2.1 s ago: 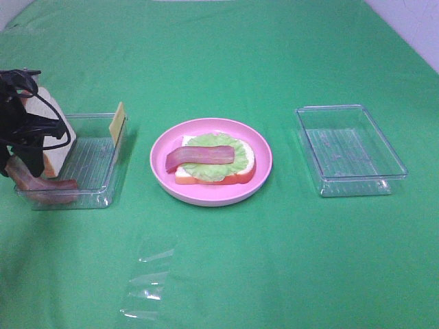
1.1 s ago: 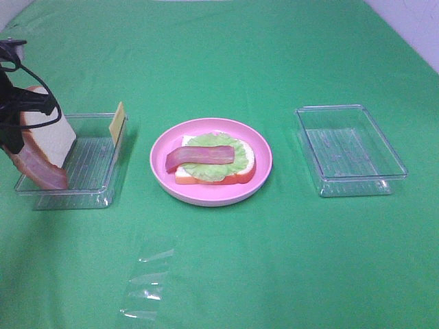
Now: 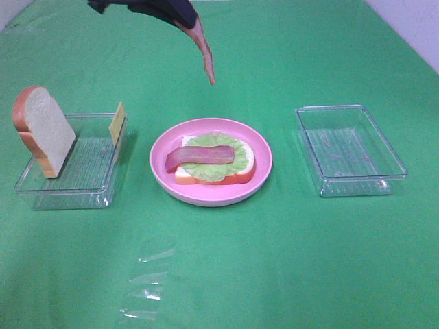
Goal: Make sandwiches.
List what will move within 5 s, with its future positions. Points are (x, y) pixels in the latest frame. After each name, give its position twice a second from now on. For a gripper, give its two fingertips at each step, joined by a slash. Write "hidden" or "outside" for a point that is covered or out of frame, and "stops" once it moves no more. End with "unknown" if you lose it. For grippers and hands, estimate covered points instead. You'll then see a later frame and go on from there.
bacon strip: (201, 45) (255, 90) (263, 126) (250, 147) (230, 148) (218, 150) (214, 151) stops
black robot gripper: (188, 28)/(193, 27) (249, 76)/(254, 75) (256, 113)/(260, 112) (233, 135)/(238, 134) (208, 137)/(212, 136) (180, 122)/(201, 124) (150, 88)/(208, 97) (91, 66)/(158, 71) (76, 98)/(140, 99) (83, 129)/(143, 129) (95, 134)/(133, 135)

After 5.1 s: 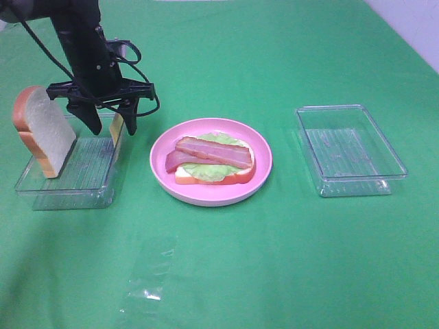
yellow cheese slice: (117, 127) (117, 127) (117, 127) (117, 95) (156, 66) (213, 88) (228, 114) (228, 137) (220, 144) (217, 148) (215, 151)
black robot gripper: (97, 134)/(132, 135) (107, 135)/(130, 135) (118, 134)/(121, 135) (113, 99)/(117, 98) (153, 68)/(157, 66) (212, 90)/(216, 88) (225, 117)/(229, 114) (220, 140)/(224, 138) (188, 123)/(207, 125) (156, 93)/(199, 100) (94, 53)/(157, 63)

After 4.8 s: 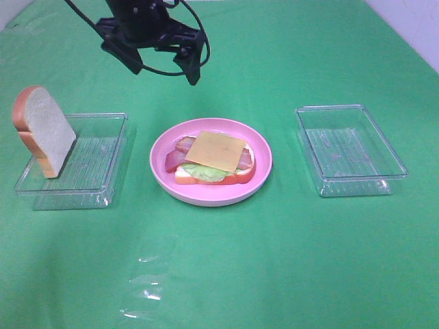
white bread slice: (45, 132) (45, 132) (45, 132) (45, 132) (45, 132) (45, 132) (45, 132) (42, 121) (52, 80) (118, 44) (184, 67)
black robot gripper: (136, 74)/(193, 85) (31, 20)/(103, 30) (1, 58)/(47, 60) (0, 108)/(60, 109) (10, 123)/(57, 125) (20, 129)/(49, 131) (23, 129)/(46, 131) (21, 119)/(42, 121) (31, 80)/(51, 79) (95, 44)/(113, 39) (166, 71)/(182, 65)

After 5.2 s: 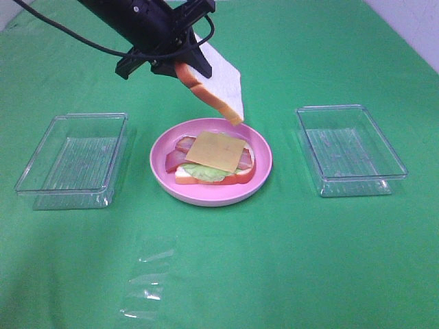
white bread slice: (209, 78) (214, 104) (219, 130) (214, 134) (207, 138) (204, 144) stops
black robot gripper: (193, 83)/(210, 77) (198, 108)/(214, 102) (202, 134)/(218, 127) (185, 135)/(216, 124) (157, 133)/(207, 118) (86, 95)/(147, 90) (22, 65)/(69, 64) (0, 58)/(29, 57) outside outside outside

